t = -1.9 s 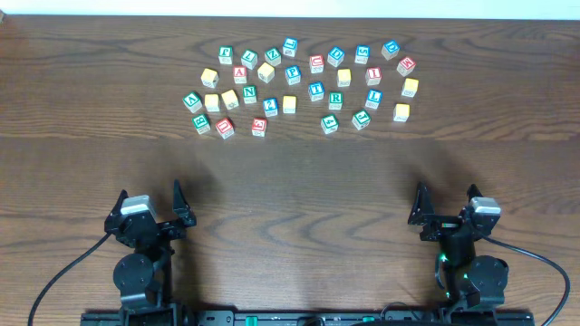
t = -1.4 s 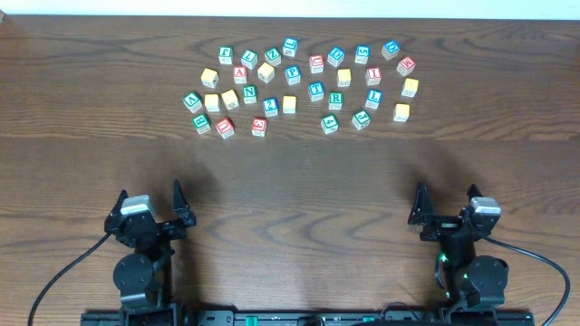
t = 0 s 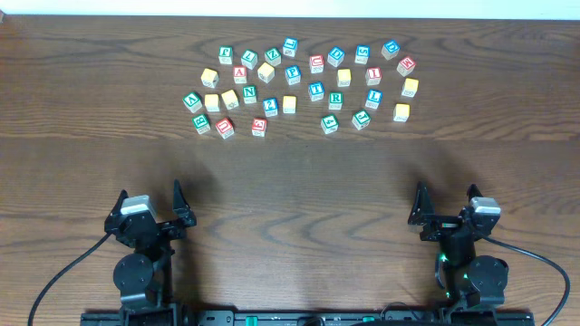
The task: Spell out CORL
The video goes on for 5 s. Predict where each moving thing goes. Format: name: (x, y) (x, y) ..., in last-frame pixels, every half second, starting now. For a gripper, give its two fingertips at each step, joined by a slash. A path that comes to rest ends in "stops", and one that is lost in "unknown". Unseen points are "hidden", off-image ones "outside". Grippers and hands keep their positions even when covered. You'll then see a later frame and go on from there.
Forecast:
robot's left gripper: (127, 192)/(175, 182) (127, 192)/(175, 182) (127, 192)/(175, 182) (127, 192)/(175, 182) (127, 191)/(175, 182) (128, 192)/(176, 183) (118, 167)/(168, 157) (126, 143)/(175, 137) (133, 111)/(182, 106) (154, 85)/(201, 83) (158, 88)/(205, 88)

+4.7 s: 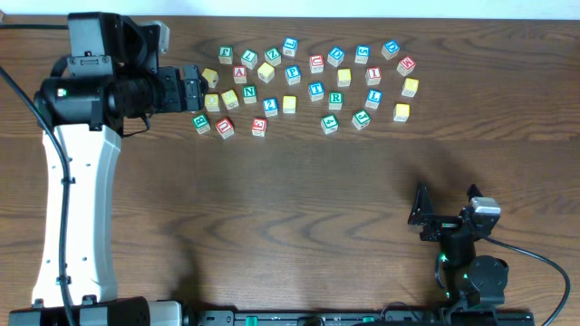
robot's left gripper: (158, 86)/(205, 86) (158, 87)/(205, 87) (164, 81)/(210, 78) (192, 93)/(236, 90) (205, 96)/(249, 95) (210, 97)/(253, 97) (226, 101)/(267, 103) (221, 100)/(263, 97) (220, 103)/(262, 101) (202, 98)/(248, 95) (181, 101)/(227, 95)
robot's right gripper: (421, 183)/(468, 185) (421, 183)/(468, 185) (421, 183)/(468, 185) (421, 183)/(468, 185) (421, 183)/(468, 185) (421, 183)/(468, 185) (421, 183)/(468, 185) (421, 183)/(468, 185) (421, 183)/(468, 185) (422, 178)/(470, 177) (410, 151)/(458, 145)

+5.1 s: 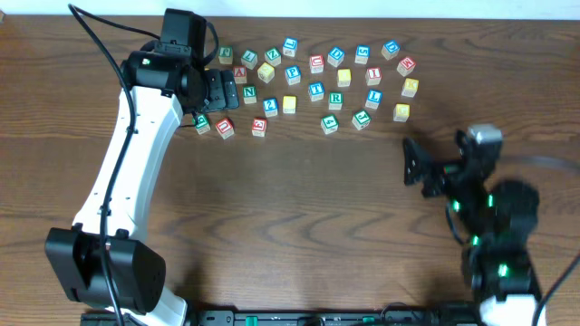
robot's left gripper: (181, 101)/(227, 95) (181, 101)/(227, 95) (181, 98)/(228, 92) (163, 99)/(210, 90) (152, 101)/(198, 89) (152, 106)/(198, 94) stops
robot's right gripper: (404, 136)/(451, 129) (375, 79)/(413, 75) (333, 65)/(367, 61) (319, 59)/(355, 51) (285, 77)/(306, 77) (280, 97)/(296, 98) (280, 93)/(296, 94) (282, 91)/(298, 92) (283, 97)/(299, 98) (286, 99)/(296, 99) (290, 103)/(298, 103)

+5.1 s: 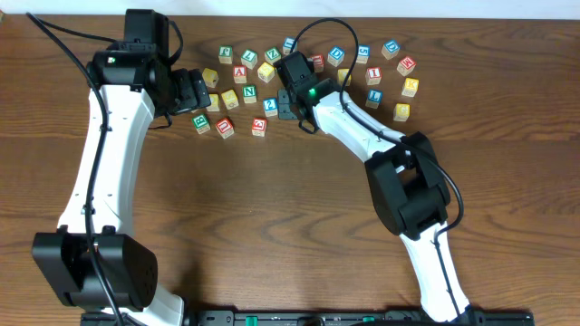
yellow letter C block: hidden hidden (326, 169) (307, 175) (286, 178) (279, 178) (279, 178) hidden hidden hidden hidden
robot's right gripper: (291, 104)/(298, 104) (313, 108)/(322, 107) (323, 173)/(331, 171) (294, 172)/(302, 170) (281, 173)/(289, 171) (275, 175)/(283, 172) (275, 175)/(283, 172) (268, 165)/(276, 162) (263, 169)/(274, 165) stops

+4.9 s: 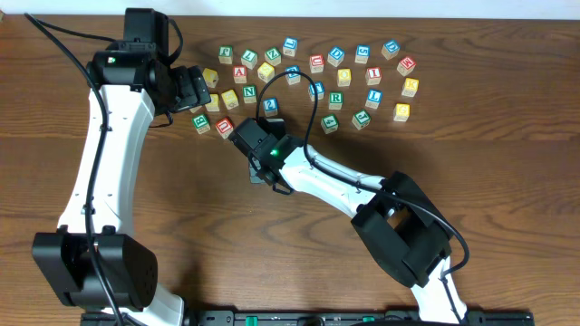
yellow letter O block: (343, 78) (343, 78) (343, 78) (343, 78) (343, 78) (343, 78) (343, 78) hidden hidden hidden (303, 156)
robot's right gripper: (267, 168)/(275, 167) (266, 168)/(281, 168) (280, 137)/(299, 137) (321, 110)/(340, 110) (313, 58)/(347, 55) (321, 58)/(351, 56) (331, 66)/(353, 65) (334, 77)/(348, 76) (338, 74)/(346, 74) (333, 71)/(342, 71) (297, 146)/(305, 143)

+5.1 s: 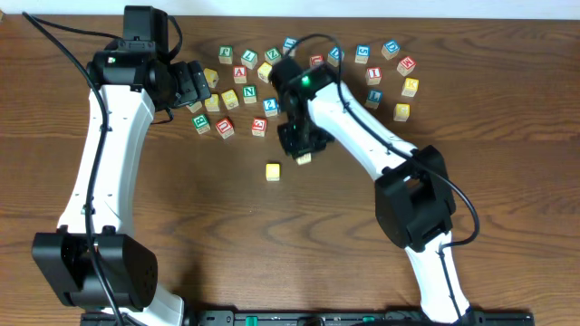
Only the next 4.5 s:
yellow letter O block: (303, 156) (295, 176) stops
robot's right gripper: (297, 156)/(305, 154) (290, 175)/(298, 174) (284, 173)/(295, 172) (280, 177)/(298, 174) (281, 153)/(300, 149) (308, 98)/(333, 97) (311, 88)/(338, 87) (320, 81)/(346, 82) (321, 95)/(343, 95) (324, 96)/(344, 97)

